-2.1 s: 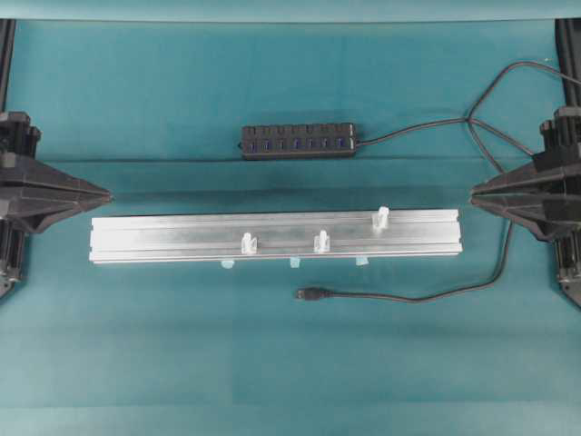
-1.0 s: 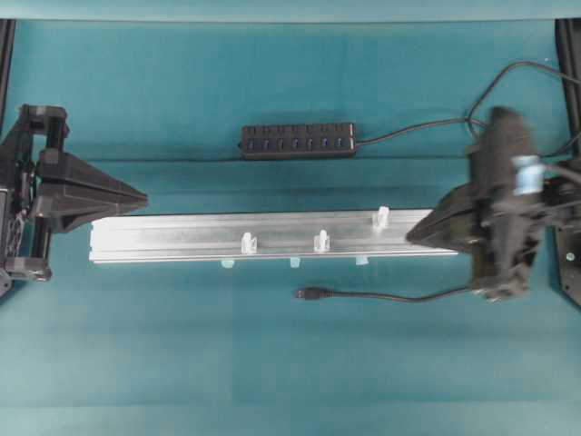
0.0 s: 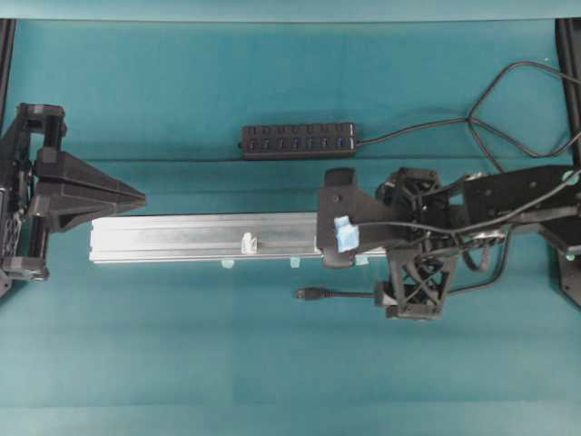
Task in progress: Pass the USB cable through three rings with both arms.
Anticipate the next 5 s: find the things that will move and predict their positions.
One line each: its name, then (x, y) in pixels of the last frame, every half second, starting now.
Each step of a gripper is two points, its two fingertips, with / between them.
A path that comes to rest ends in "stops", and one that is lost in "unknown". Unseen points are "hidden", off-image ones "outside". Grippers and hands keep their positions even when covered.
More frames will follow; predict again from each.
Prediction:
robot's left gripper: (141, 197)/(140, 199) (141, 195)/(140, 197) (141, 195)/(141, 197) (142, 196)/(142, 197) (142, 196)/(142, 198) (143, 200)/(143, 202) (150, 203)/(150, 205) stops
robot's right gripper: (377, 292)/(377, 231) (352, 306)/(352, 249) (344, 315)/(343, 263) (343, 292)/(343, 292) (334, 287)/(334, 285) (339, 310)/(340, 264) (341, 312)/(341, 270) (341, 309)/(341, 275) (340, 303)/(340, 284) (341, 295)/(341, 294) (348, 293)/(348, 292)

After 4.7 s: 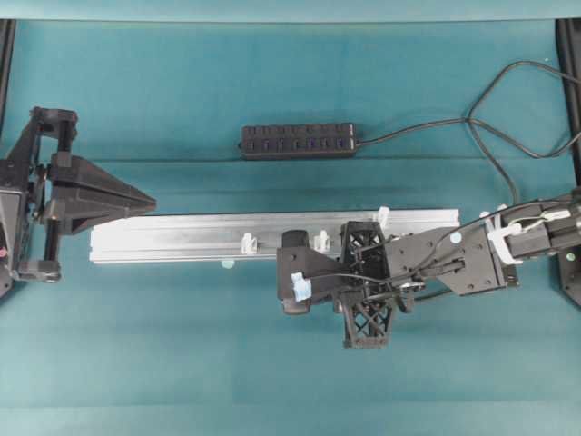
black USB cable: (497, 227) (503, 220) (515, 200) (525, 188) (533, 180) (535, 178) (534, 177) (530, 178) (524, 178) (519, 179) (516, 179)
robot's left gripper: (151, 202)/(151, 204) (151, 202)/(151, 203) (150, 201)/(150, 203) (150, 203)/(150, 205) (150, 200)/(150, 202) (151, 192)/(151, 193) (155, 192)/(155, 194) (158, 192)/(158, 193) (159, 185)/(159, 186) (170, 184)/(170, 186) (228, 184)/(228, 186)
robot's right gripper: (340, 295)/(340, 294) (352, 288)/(352, 286) (371, 257)/(371, 255) (423, 220)/(423, 218) (449, 213)/(449, 211) (448, 205)/(448, 204) (442, 208)/(442, 207) (429, 213)/(429, 212) (411, 216)/(411, 214) (396, 216)/(396, 215) (391, 216)/(391, 215)

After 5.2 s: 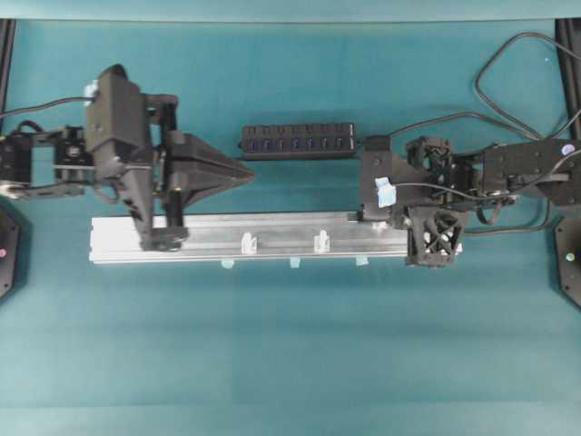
black USB cable: (516, 179) (517, 182) (514, 183) (514, 183) (514, 183) (514, 183) (514, 183) (513, 183) (503, 182) (491, 183) (487, 184)
robot's left gripper: (249, 174)/(249, 175) (281, 151)/(294, 206) (334, 160)/(347, 208) (354, 173)/(367, 219) (365, 203)/(373, 251) (370, 200)/(379, 244) (374, 216)/(376, 228) (374, 213)/(376, 226) (349, 212)/(351, 224) (356, 194)/(358, 208) (360, 192)/(361, 206)
robot's right gripper: (390, 218)/(390, 217) (395, 224)/(395, 222) (392, 223)/(392, 222) (391, 223)/(391, 221) (391, 223)/(391, 221) (389, 222)/(389, 221) (389, 222)/(389, 221) (400, 227)/(400, 221) (407, 229)/(410, 194) (397, 220)/(401, 185) (366, 218)/(369, 182)

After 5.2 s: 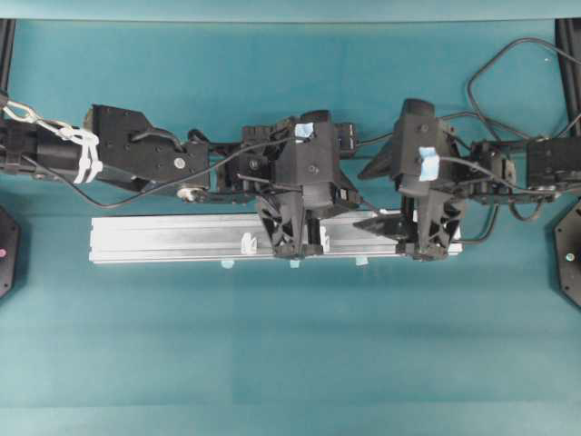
black USB cable: (487, 184) (487, 184) (487, 184) (488, 185) (489, 188) (490, 192) (485, 194) (482, 196) stops
robot's left gripper: (361, 192)/(361, 206) (360, 192)/(361, 206) (357, 194)/(357, 208) (343, 170)/(347, 232) (283, 171)/(287, 232) (277, 170)/(281, 230) (265, 172)/(269, 232) (255, 175)/(259, 234) (278, 189)/(281, 245) (293, 206)/(299, 257) (305, 212)/(311, 263)
robot's right gripper: (359, 216)/(363, 181) (355, 214)/(356, 194) (356, 205)/(356, 203) (363, 210)/(363, 208) (365, 227)/(365, 225) (367, 237)/(367, 235) (349, 240)/(349, 238) (331, 242)/(332, 240) (329, 242)/(329, 240) stops

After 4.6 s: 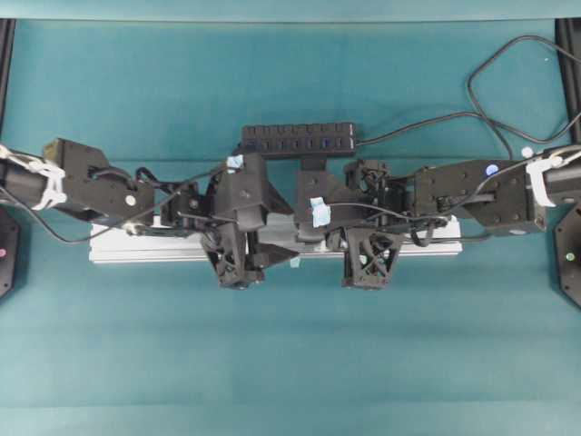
black USB cable: (478, 197) (478, 197) (478, 197) (478, 197) (474, 197) (461, 196) (450, 195) stops
robot's left gripper: (293, 208)/(299, 259) (308, 212)/(315, 263) (313, 228)/(315, 249) (313, 235)/(314, 247) (306, 234)/(307, 246) (285, 234)/(286, 246) (270, 220)/(271, 232) (268, 217)/(269, 230) (268, 217)/(269, 230) (263, 218)/(264, 230) (241, 204)/(245, 238)
robot's right gripper: (328, 241)/(328, 239) (327, 241)/(327, 239) (327, 241)/(327, 239) (327, 241)/(327, 239) (333, 263)/(334, 218) (330, 257)/(332, 208) (304, 249)/(307, 200) (290, 243)/(293, 198) (277, 231)/(279, 209) (278, 224)/(278, 221) (281, 228)/(281, 226)

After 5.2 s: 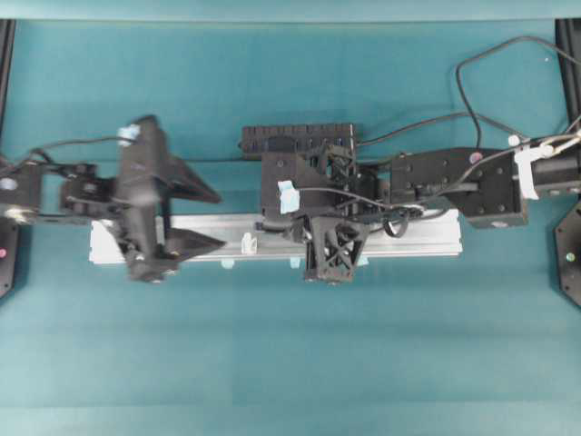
black USB cable: (449, 194) (451, 195) (449, 195) (446, 195) (439, 196) (432, 197) stops
robot's left gripper: (216, 197)/(222, 247) (185, 197)/(190, 245) (173, 198)/(179, 245) (173, 198)/(179, 245) (173, 197)/(179, 244) (172, 193)/(179, 240) (185, 200)/(192, 245) (218, 205)/(225, 248) (231, 207)/(238, 250) (236, 232)/(238, 252) (240, 230)/(243, 252)
robot's right gripper: (287, 230)/(287, 228) (291, 236)/(291, 233) (290, 240)/(290, 238) (286, 240)/(286, 238) (274, 240)/(274, 238) (259, 240)/(259, 237) (253, 239)/(253, 237) stops

